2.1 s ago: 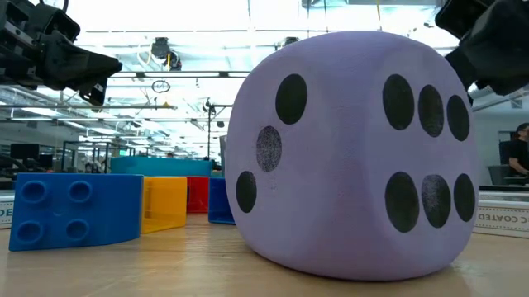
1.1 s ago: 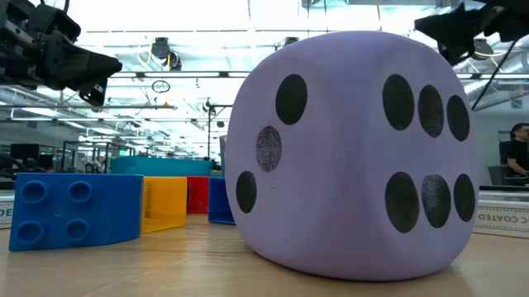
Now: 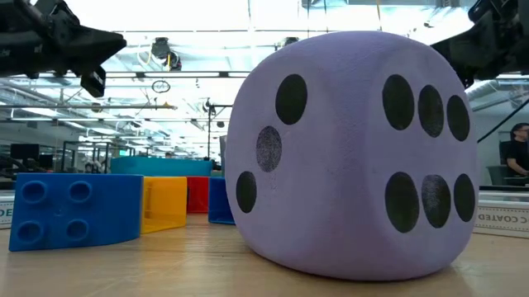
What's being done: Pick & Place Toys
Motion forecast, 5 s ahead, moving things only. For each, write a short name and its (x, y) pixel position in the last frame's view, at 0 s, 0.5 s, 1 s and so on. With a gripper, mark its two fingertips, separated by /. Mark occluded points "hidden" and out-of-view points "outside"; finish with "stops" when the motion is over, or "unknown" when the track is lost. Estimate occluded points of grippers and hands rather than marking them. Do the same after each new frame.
small blue toy block: hidden hidden hidden hidden hidden (122, 122) (280, 20) (329, 31) (331, 29) (334, 27) (336, 26)
robot's left gripper: (126, 42)/(123, 37) (147, 39)/(135, 9) (61, 148)/(30, 135) (56, 188)/(14, 193) (61, 195)/(38, 199) (132, 117)/(121, 117) (285, 20)/(291, 12) (328, 36)/(335, 26) (336, 25)/(341, 13) (333, 35)/(339, 25) (335, 34)/(341, 23)
robot's right gripper: (416, 66)/(408, 78) (416, 68)/(408, 79) (416, 68)/(408, 79) (416, 68)/(408, 79) (416, 68)/(408, 79) (416, 67)/(408, 78) (410, 78)/(405, 87) (384, 56)/(378, 71) (353, 62)/(343, 83) (334, 54)/(322, 72) (329, 50)/(318, 65)

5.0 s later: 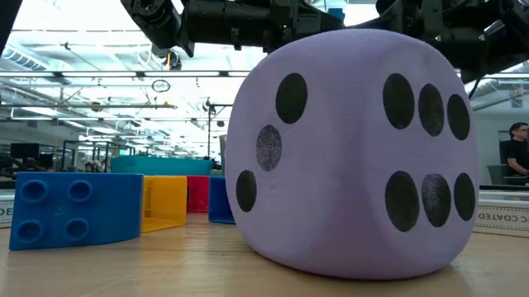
robot's left gripper: (335, 34)/(341, 23) (335, 34)/(341, 23) (306, 29)/(320, 13) (295, 82)/(310, 70) (291, 91)/(308, 78) (212, 116)/(225, 112) (160, 172)/(151, 184) (167, 185)/(152, 199) (159, 193)/(153, 198) (200, 136)/(199, 136) (286, 45)/(290, 38)
robot's right gripper: (329, 50)/(318, 65) (324, 55)/(320, 61) (323, 75)/(322, 80) (379, 136)/(385, 134) (397, 157)/(409, 153) (386, 144)/(403, 140) (370, 116)/(383, 119) (369, 116)/(382, 120) (369, 115)/(382, 120) (368, 114)/(381, 119) (362, 88)/(363, 102)

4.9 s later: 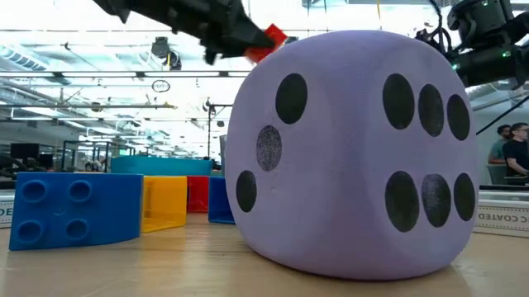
red toy block: (265, 45) (307, 30) (315, 25) (317, 25) hidden (331, 23) hidden hidden hidden hidden hidden
robot's left gripper: (273, 48)/(278, 42) (314, 40)/(318, 33) (318, 34)/(321, 25) (318, 37)/(322, 28) (318, 39)/(322, 29) (308, 30)/(313, 14) (294, 49)/(300, 31) (294, 50)/(300, 32) (294, 50)/(300, 32) (250, 62)/(250, 43) (120, 125)/(103, 115)
robot's right gripper: (363, 98)/(368, 109) (365, 36)/(352, 60) (322, 31)/(312, 55) (309, 25)/(301, 46) (306, 32)/(303, 41) (309, 30)/(306, 37) (342, 84)/(344, 85) (385, 130)/(389, 128) (401, 149)/(410, 145) (380, 144)/(394, 143) (376, 140)/(388, 141)

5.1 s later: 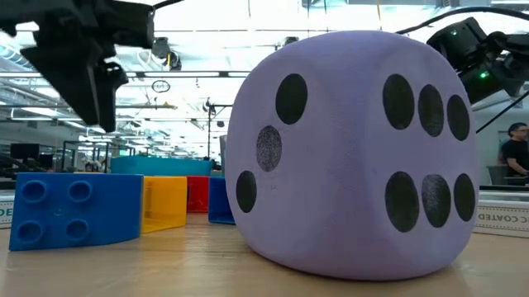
yellow toy block: hidden hidden hidden (90, 181) (181, 94) (291, 30) (345, 17) (348, 18) (344, 25) (344, 27) hidden
robot's left gripper: (112, 133)/(96, 126) (72, 170)/(49, 175) (69, 195)/(43, 207) (59, 195)/(48, 199) (128, 120)/(121, 117) (326, 19)/(331, 11) (343, 44)/(348, 38) (343, 44)/(348, 37) (339, 50)/(345, 44) (308, 48)/(316, 39) (254, 71)/(259, 60)
robot's right gripper: (376, 140)/(388, 140) (373, 140)/(384, 141) (373, 139)/(384, 141) (373, 139)/(384, 141) (372, 138)/(384, 140) (360, 82)/(356, 96) (367, 28)/(353, 45) (340, 33)/(326, 51) (333, 37)/(328, 44) (338, 45)/(335, 50) (357, 89)/(358, 92)

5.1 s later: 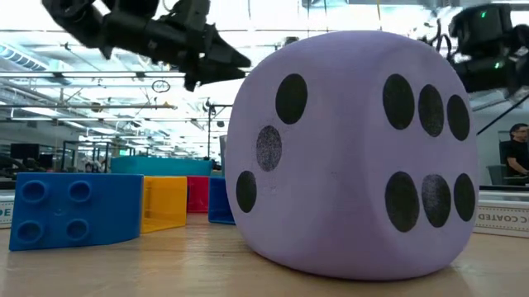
rounded yellow toy block: hidden hidden hidden hidden hidden hidden hidden hidden hidden (202, 87) (275, 30)
robot's left gripper: (246, 73)/(250, 62) (244, 69)/(249, 57) (244, 70)/(249, 58) (227, 111)/(227, 96) (138, 144)/(145, 138) (99, 164)/(113, 161) (98, 177)/(122, 170) (84, 200)/(104, 202) (98, 185)/(102, 184) (204, 101)/(209, 94) (297, 32)/(301, 21)
robot's right gripper: (365, 106)/(366, 108) (396, 145)/(404, 146) (376, 127)/(388, 131) (366, 94)/(371, 104) (365, 98)/(371, 107) (365, 98)/(371, 108) (365, 98)/(371, 108) (365, 98)/(371, 108) (365, 98)/(371, 108) (364, 87)/(367, 100) (360, 65)/(355, 80)

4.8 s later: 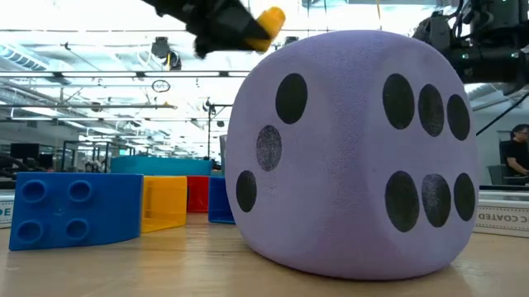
rounded yellow toy block: (266, 30) (288, 30) (310, 30) (310, 29) (312, 28) (325, 21) hidden hidden hidden hidden hidden
robot's left gripper: (268, 46)/(273, 36) (310, 50)/(315, 40) (309, 54)/(314, 43) (309, 54)/(314, 43) (309, 53)/(315, 42) (306, 63)/(312, 53) (306, 61)/(312, 51) (306, 61)/(312, 51) (306, 62)/(312, 52) (306, 62)/(312, 52) (212, 105)/(217, 94)
robot's right gripper: (363, 71)/(361, 86) (338, 46)/(330, 70) (309, 32)/(300, 57) (306, 41)/(301, 53) (307, 40)/(304, 49) (326, 38)/(324, 45) (356, 79)/(359, 82) (392, 140)/(398, 140) (393, 150)/(409, 151) (361, 102)/(364, 116) (364, 65)/(355, 83)

